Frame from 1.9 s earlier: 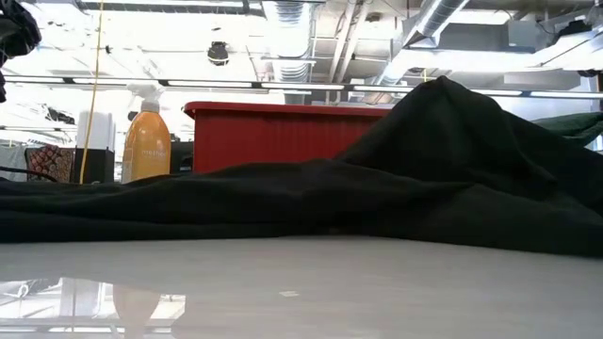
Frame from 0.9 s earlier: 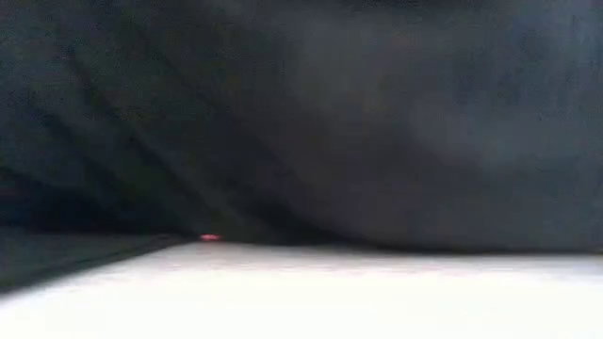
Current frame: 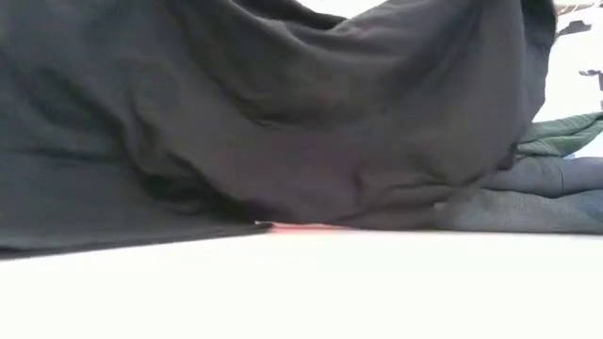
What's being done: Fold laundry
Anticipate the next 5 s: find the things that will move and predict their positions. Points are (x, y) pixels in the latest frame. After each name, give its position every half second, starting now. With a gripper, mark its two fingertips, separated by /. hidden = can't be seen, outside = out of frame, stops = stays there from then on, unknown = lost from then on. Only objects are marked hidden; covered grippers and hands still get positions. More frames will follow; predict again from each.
black T-shirt: (264, 118) (259, 118) (250, 121) (231, 132) (231, 137) (231, 137) (235, 135) (253, 111) (273, 78) (273, 73) (261, 64)
robot's right gripper: outside (527, 30)/(528, 30) (516, 61)/(524, 67) (481, 10)/(486, 18) (517, 100)/(545, 105) (512, 144)/(540, 147) (500, 130)/(501, 130) (477, 47)/(478, 48) outside outside outside

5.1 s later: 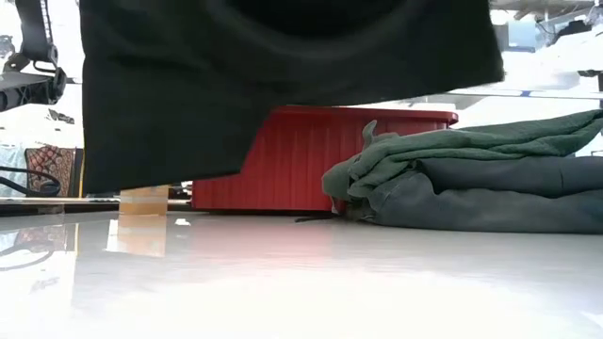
black T-shirt: (254, 61) (278, 118) (301, 254) (301, 259) (301, 259) (301, 259) (301, 258) (301, 257) (305, 247) (308, 238) (311, 228)
robot's left gripper: outside outside outside outside outside outside outside (44, 113)/(24, 84) (79, 240)/(76, 238) (97, 221)/(97, 221) (72, 204)/(72, 204)
robot's right gripper: outside outside outside outside outside outside (498, 42)/(499, 93) (424, 98)/(426, 140) (466, 191)/(478, 233) (421, 124)/(427, 154) (551, 190)/(554, 196)

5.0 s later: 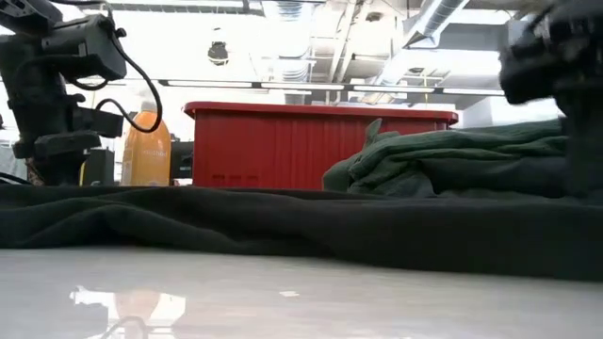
black T-shirt: (311, 228) (311, 228) (311, 228) (330, 225) (330, 234) (311, 231) (311, 231) (311, 233) (311, 234) (309, 232) (307, 230)
robot's right gripper: (551, 190)/(554, 196) outside outside outside outside outside outside outside outside outside outside

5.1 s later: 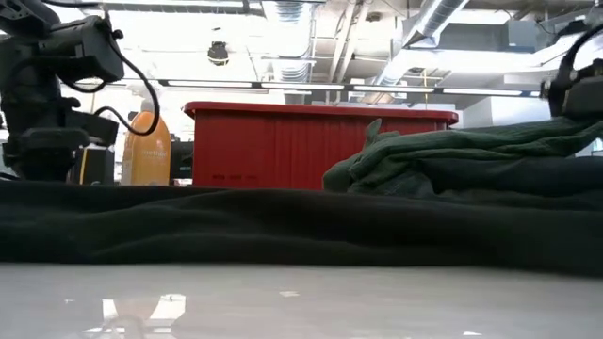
black T-shirt: (306, 230) (311, 236) (316, 243) (316, 243) (312, 234) (307, 233) (306, 234) (306, 234) (307, 228) (309, 199) (311, 171)
robot's left gripper: (57, 210)/(57, 210) (48, 218)/(48, 218) (47, 219)/(47, 219) (49, 219)/(49, 219) (51, 218)/(51, 218) (48, 219)/(48, 219) (50, 219)/(50, 219) (49, 219)/(49, 219) (50, 219)/(50, 219) (45, 219)/(45, 219) (45, 219)/(45, 219)

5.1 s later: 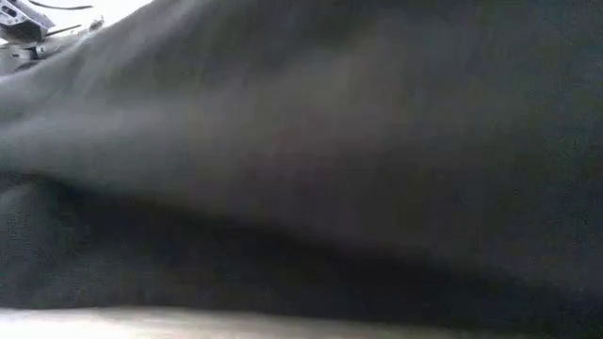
black T-shirt: (311, 165) (313, 176) (317, 181) (317, 205) (301, 242) (287, 255) (287, 256) (313, 241) (301, 226) stops
robot's left gripper: (45, 219)/(45, 219) (62, 216)/(62, 216) (135, 212)/(135, 212) (145, 239)/(145, 239) (128, 230)/(128, 230) (112, 226)/(112, 226) (111, 227)/(111, 227) (116, 226)/(116, 226) (117, 226)/(117, 226) (123, 207)/(123, 207) (117, 206)/(117, 206)

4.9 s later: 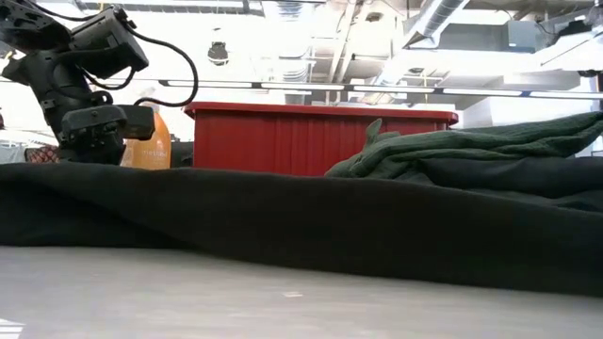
robot's left gripper: (121, 206)/(121, 206) (115, 205)/(115, 205) (115, 205)/(115, 205) (115, 205)/(115, 205) (115, 205)/(115, 205) (134, 183)/(134, 183) (187, 146)/(186, 141) (236, 157)/(230, 154) (242, 190)/(227, 188) (219, 195)/(201, 193) (208, 182)/(208, 182)

